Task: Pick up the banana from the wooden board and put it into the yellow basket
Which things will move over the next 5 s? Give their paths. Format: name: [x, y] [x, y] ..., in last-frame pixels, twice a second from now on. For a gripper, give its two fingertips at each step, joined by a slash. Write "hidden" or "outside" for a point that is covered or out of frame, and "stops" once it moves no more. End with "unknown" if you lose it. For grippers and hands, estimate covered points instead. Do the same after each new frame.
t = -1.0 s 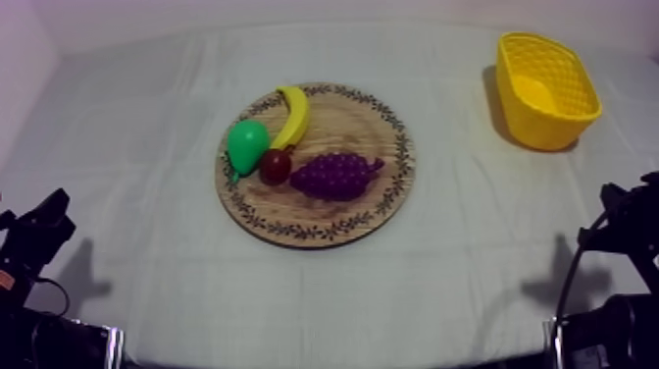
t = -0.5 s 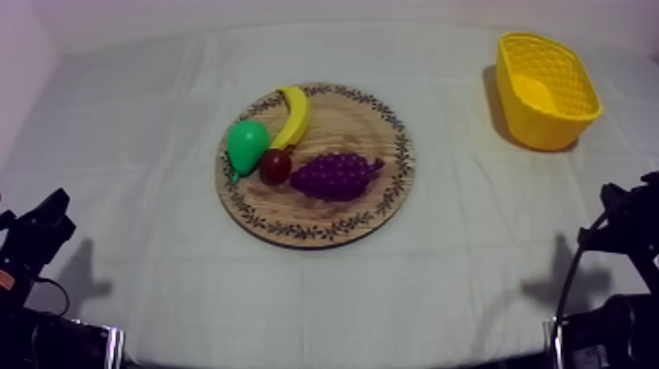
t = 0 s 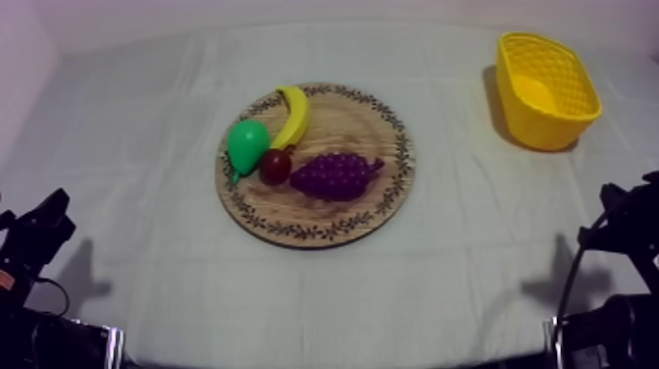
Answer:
yellow banana: [293, 116] [293, 116] [293, 116] [293, 116] [293, 116] [293, 116] [293, 116] [293, 116] [294, 116] [297, 118] [308, 111]
robot's right gripper: [606, 189]/[607, 189] [608, 187]/[609, 187] [619, 117]/[619, 117] [580, 15]/[580, 15] outside [363, 21]/[375, 20] [289, 64]/[356, 59] [276, 111]/[337, 100] [275, 119]/[332, 110] [285, 119]/[316, 112] [296, 106]/[316, 102]

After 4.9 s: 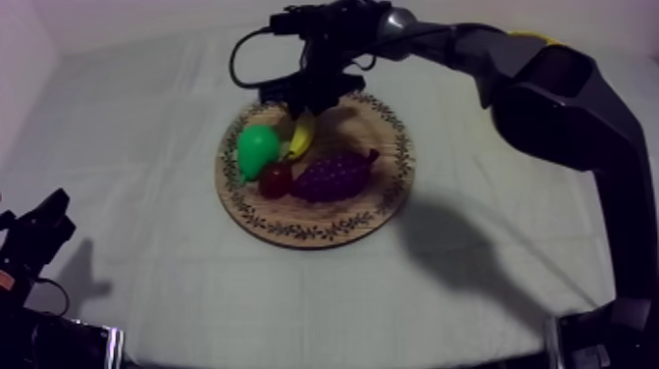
yellow banana: [301, 125] [339, 58] [425, 24] [500, 13] [536, 38] [538, 65] [539, 92] [540, 97] stops
dark red cherry: [275, 179] [286, 163] [280, 169] stops
robot's right gripper: [293, 115]/[313, 111] [333, 52]/[353, 51] outside [501, 0]/[518, 5] [541, 43]/[556, 49] [527, 64]/[560, 75] [530, 49]/[572, 60] [558, 40]/[587, 46] [602, 78]/[621, 78] [602, 139]/[608, 138] [579, 186]/[580, 185]

